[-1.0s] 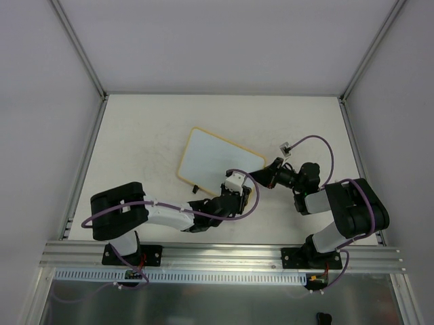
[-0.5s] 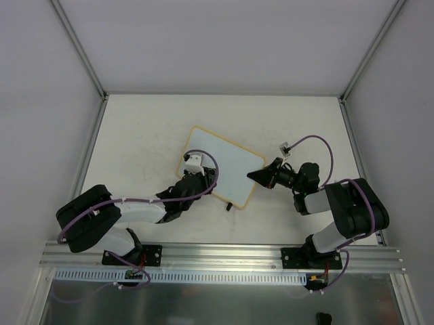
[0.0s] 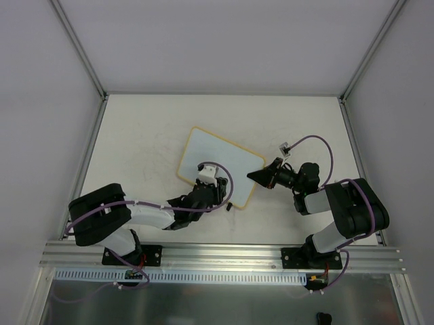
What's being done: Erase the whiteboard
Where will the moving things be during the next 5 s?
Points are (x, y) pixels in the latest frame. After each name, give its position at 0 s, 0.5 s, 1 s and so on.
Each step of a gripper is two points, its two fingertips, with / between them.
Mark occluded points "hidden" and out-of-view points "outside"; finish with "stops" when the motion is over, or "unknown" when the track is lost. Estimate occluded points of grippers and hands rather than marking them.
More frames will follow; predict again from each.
black eraser: (217, 184) (229, 188) (218, 179) (225, 185) (217, 186) (221, 187) (243, 195) (242, 201) (190, 214) (179, 216) (178, 215)
robot's left gripper: (220, 184)/(225, 185) (232, 187)/(237, 188) (219, 176)/(224, 177) (232, 185)/(237, 187) (218, 186)/(223, 187) (225, 183)/(230, 185) (251, 199)/(256, 201) (241, 198)/(246, 200) (186, 214)/(191, 214) (177, 214)/(182, 212) (171, 215)/(182, 211)

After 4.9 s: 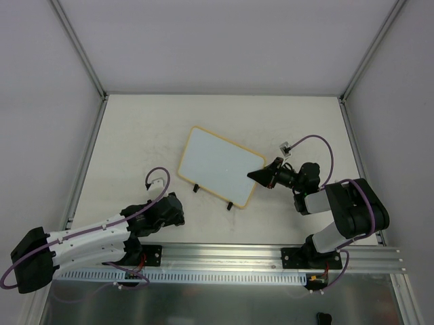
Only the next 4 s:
robot's left gripper: (171, 215)/(182, 212) (170, 215)/(182, 211) (170, 214)/(183, 211) (169, 213)/(185, 208) (166, 204)/(188, 201) (156, 186)/(181, 187) (149, 175)/(173, 171) (150, 180)/(171, 174) (149, 181)/(169, 176)
robot's right gripper: (248, 173)/(248, 173) (247, 176)/(249, 174) (246, 180)/(250, 174) (251, 183)/(259, 174) (269, 172)/(283, 162) (277, 183)/(294, 183) (279, 186)/(296, 188) stops

